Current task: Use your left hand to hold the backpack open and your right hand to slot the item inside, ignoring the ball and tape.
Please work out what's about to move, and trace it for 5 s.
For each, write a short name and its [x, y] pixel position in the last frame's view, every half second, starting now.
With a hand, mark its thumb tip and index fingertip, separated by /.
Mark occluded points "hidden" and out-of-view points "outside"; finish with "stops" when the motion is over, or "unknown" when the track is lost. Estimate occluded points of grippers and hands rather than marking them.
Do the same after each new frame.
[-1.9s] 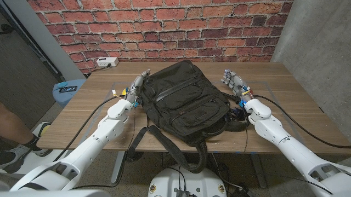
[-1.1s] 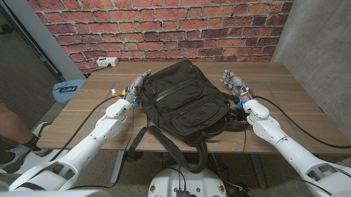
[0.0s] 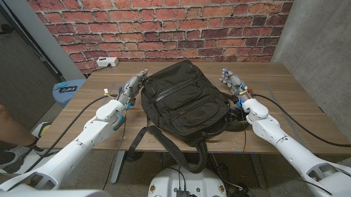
left robot hand: [143, 76]/[148, 70] [143, 74]/[147, 67] [144, 72]/[147, 66] [147, 71]/[150, 64] [149, 70]/[152, 63] [154, 71]/[157, 64] [160, 74]/[161, 67] [166, 76]/[167, 68] [170, 80]/[171, 71] [174, 84]/[174, 75] [177, 89]/[178, 79]
right robot hand: [220, 79]/[224, 69] [220, 78]/[224, 69] [221, 78]/[225, 68] [222, 78]/[226, 69] [223, 79]/[227, 69] [225, 78]/[229, 68] [226, 77]/[230, 67] [228, 75]/[231, 66] [229, 75]/[233, 65] stops

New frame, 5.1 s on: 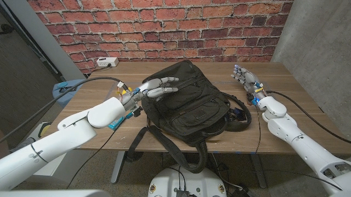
left robot hand: [178, 90]/[178, 79] [180, 93]/[181, 81] [183, 97]/[185, 84] [186, 102]/[188, 88] [189, 106]/[192, 92] [191, 110]/[195, 96] [193, 115]/[197, 100] [194, 121]/[199, 104] [196, 125]/[202, 107] [199, 130]/[206, 109] [199, 132]/[206, 110]
right robot hand: [231, 75]/[235, 66] [233, 76]/[237, 66] [234, 76]/[238, 67] [235, 76]/[239, 67] [236, 78]/[241, 69] [237, 80]/[242, 70] [238, 81]/[243, 72] [239, 82]/[243, 73] [239, 84]/[243, 75] stops

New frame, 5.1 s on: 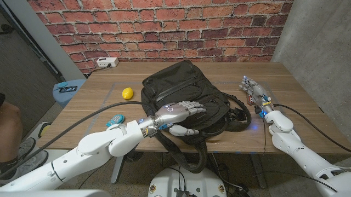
left robot hand: [199, 132]/[206, 110] [199, 135]/[207, 112] [200, 137]/[209, 113] [201, 138]/[211, 114] [202, 140]/[213, 115] [202, 140]/[213, 116] [199, 140]/[211, 117] [194, 139]/[206, 115] [191, 138]/[202, 115] [190, 136]/[198, 117] [190, 131]/[193, 120]
right robot hand: [240, 86]/[245, 77] [240, 85]/[245, 77] [240, 84]/[245, 75] [241, 82]/[246, 73] [241, 80]/[246, 72] stops

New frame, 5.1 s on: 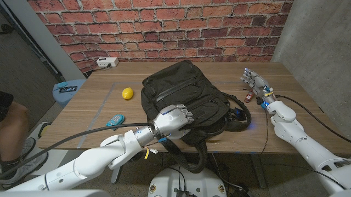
left robot hand: [190, 130]/[192, 120] [190, 124]/[191, 117] [188, 118]/[189, 111] [184, 112]/[186, 105] [182, 105]/[183, 98] [181, 98]/[180, 91] [179, 91]/[178, 84] [178, 84]/[177, 78] [177, 78]/[176, 72] [176, 73]/[175, 66] [175, 68]/[174, 60]
right robot hand: [241, 78]/[245, 69] [239, 77]/[243, 68] [237, 75]/[241, 66] [236, 73]/[240, 65] [238, 74]/[240, 66] [239, 75]/[239, 67] [240, 76]/[239, 68] [241, 76]/[238, 68] [242, 75]/[237, 68] [243, 75]/[237, 69] [243, 74]/[238, 72]

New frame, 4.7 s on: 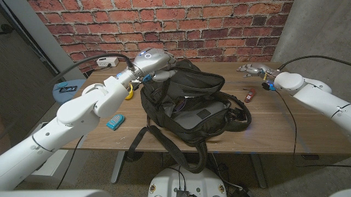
left robot hand: [176, 71]/[175, 63] [174, 66]/[173, 57] [168, 61]/[165, 53] [164, 58]/[161, 52] [163, 57]/[160, 53] [164, 58]/[160, 53] [166, 58]/[161, 53] [167, 59]/[163, 53] [170, 59]/[166, 53] stops
right robot hand: [243, 76]/[237, 70] [243, 73]/[239, 73] [242, 75]/[239, 77] [242, 78]/[240, 79] [242, 82]/[242, 78] [242, 85]/[242, 79] [244, 89]/[242, 82] [246, 92]/[241, 84] [249, 95]/[243, 87] [250, 96]/[243, 89] [249, 97]/[243, 91]

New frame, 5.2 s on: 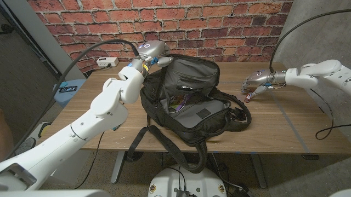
left robot hand: [172, 59]/[168, 53] [171, 59]/[167, 53] [171, 60]/[168, 54] [172, 61]/[169, 54] [174, 62]/[170, 55] [175, 63]/[172, 56] [177, 63]/[174, 57] [179, 64]/[176, 58] [181, 65]/[177, 59] stops

